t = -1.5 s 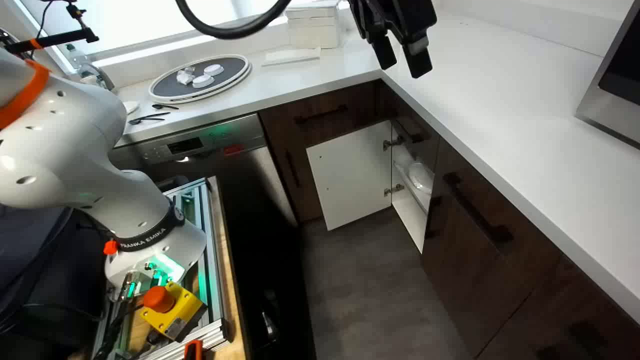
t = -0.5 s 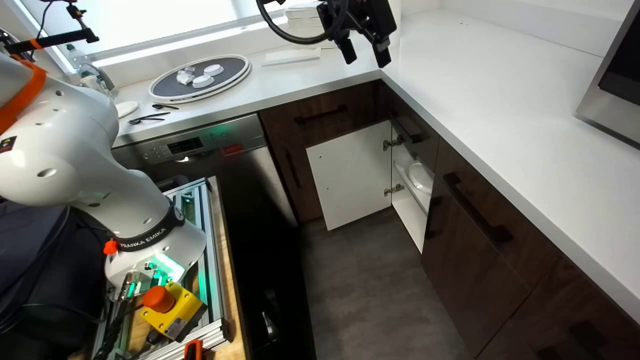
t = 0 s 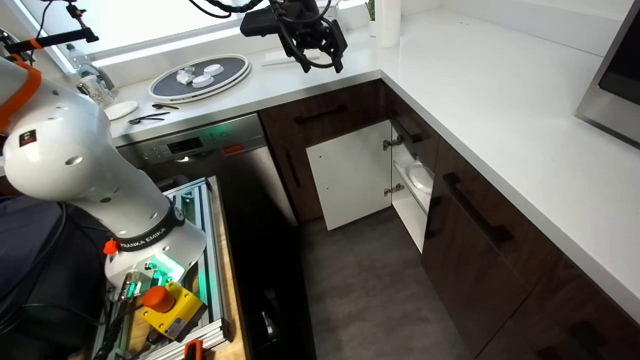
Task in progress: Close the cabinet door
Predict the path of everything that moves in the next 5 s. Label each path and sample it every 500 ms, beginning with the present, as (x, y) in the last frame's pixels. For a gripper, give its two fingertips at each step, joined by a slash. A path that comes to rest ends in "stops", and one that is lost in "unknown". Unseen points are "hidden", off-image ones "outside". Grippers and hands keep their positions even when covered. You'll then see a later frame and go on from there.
gripper: (339, 70)/(309, 71) (305, 83)/(277, 87) (288, 96)/(262, 102) (288, 98)/(262, 104) (296, 104)/(271, 110) (307, 113)/(283, 119) (311, 123)/(298, 127) (312, 123)/(307, 125) (311, 122)/(311, 122) (314, 123)/(314, 123) (317, 126)/(317, 126)

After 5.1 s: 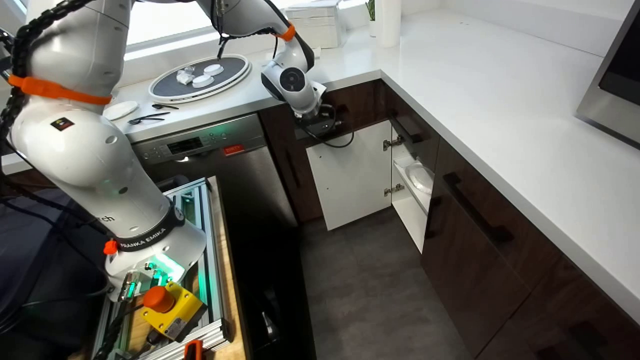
brown cabinet door with white inside: (352, 176) (352, 176) (353, 177) (359, 182) (366, 187) (374, 192) (386, 196) stops
gripper: (317, 127)/(317, 127) (320, 135)/(320, 135) (322, 139)/(322, 139) (326, 142)/(326, 142) (344, 143)/(344, 143) (361, 155)/(361, 155) (379, 158)/(379, 158) (376, 160)/(376, 160) (368, 166)/(367, 166) stops

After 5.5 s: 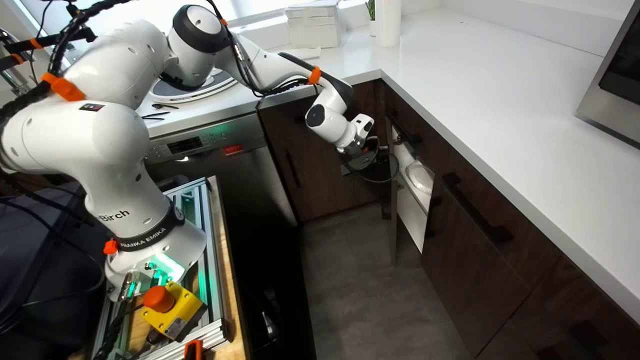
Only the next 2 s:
brown cabinet door with white inside: (391, 196) (402, 190) stops
gripper: (386, 163)/(386, 163) (400, 160)/(399, 160) (396, 172)/(394, 173) (393, 180)/(378, 187) (372, 179)/(344, 184)

